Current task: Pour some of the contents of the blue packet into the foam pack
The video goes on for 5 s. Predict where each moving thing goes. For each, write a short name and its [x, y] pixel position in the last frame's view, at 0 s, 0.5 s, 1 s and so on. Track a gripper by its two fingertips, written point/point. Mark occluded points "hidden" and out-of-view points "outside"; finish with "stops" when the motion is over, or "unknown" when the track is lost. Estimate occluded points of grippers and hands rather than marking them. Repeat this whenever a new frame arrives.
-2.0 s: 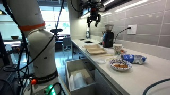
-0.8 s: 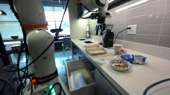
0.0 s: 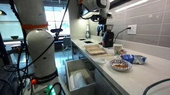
gripper: [103, 36]/[98, 36] [110, 36]/[107, 37] [121, 39]/[118, 39] [125, 42]/[122, 41] [127, 47]/[123, 45] [127, 46]/[123, 45] [131, 48]/[125, 46] [133, 51]/[126, 48] [134, 54]/[127, 51] [134, 56]/[128, 54] [134, 57]/[129, 54]

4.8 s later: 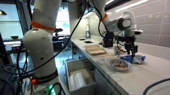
blue and silver snack packet: [133, 59] [133, 59] [132, 59] [131, 59] [132, 58] [132, 55] [130, 52] [125, 47] [116, 42] [109, 40] [106, 39]
gripper: [133, 57]/[129, 55] [134, 57]/[128, 54] [132, 59]/[129, 57] [130, 58]/[130, 58] [132, 57]/[132, 57] [132, 54]/[132, 54] [131, 51]/[131, 51] [126, 46]/[126, 46] [117, 40]/[116, 40] [110, 38]/[110, 38] [106, 37]/[106, 37]

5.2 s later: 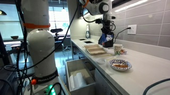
blue and silver snack packet: [105, 39] [106, 39] [105, 38] [102, 36] [100, 36] [99, 37] [99, 36] [100, 35] stops
gripper: [106, 37]/[106, 37] [106, 37]/[106, 37] [106, 37]/[106, 37] [103, 35]/[103, 35] [100, 35]/[100, 35] [100, 35]/[100, 35] [99, 34]/[99, 34] [100, 33]/[100, 33] stops

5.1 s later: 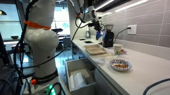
blue and silver snack packet: [100, 35] [99, 36] [99, 37] [99, 37] [98, 37] [98, 37] [97, 37] [96, 38] [95, 37] [97, 36] [101, 36]
gripper: [100, 33]/[100, 33] [99, 34]/[99, 34] [98, 34]/[98, 34] [98, 34]/[98, 34] [99, 34]/[98, 34] [99, 34]/[99, 34] [98, 35]/[98, 35] [96, 36]/[96, 36] [96, 36]/[96, 36] [97, 36]/[97, 36] [102, 35]/[102, 35]

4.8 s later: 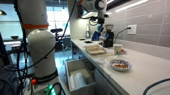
blue and silver snack packet: [99, 36] [104, 36] [106, 36] [114, 38] [122, 40] [125, 45] [127, 50] [128, 54] [129, 59] stops
gripper: [100, 36]/[100, 36] [105, 34]/[105, 34] [106, 35]/[106, 35] [114, 37]/[114, 37] [122, 39]/[122, 39] [125, 44]/[125, 44] [128, 49]/[128, 49] [128, 53]/[128, 53] [130, 54]/[128, 52] [133, 48]/[128, 45] [124, 38]/[119, 36]

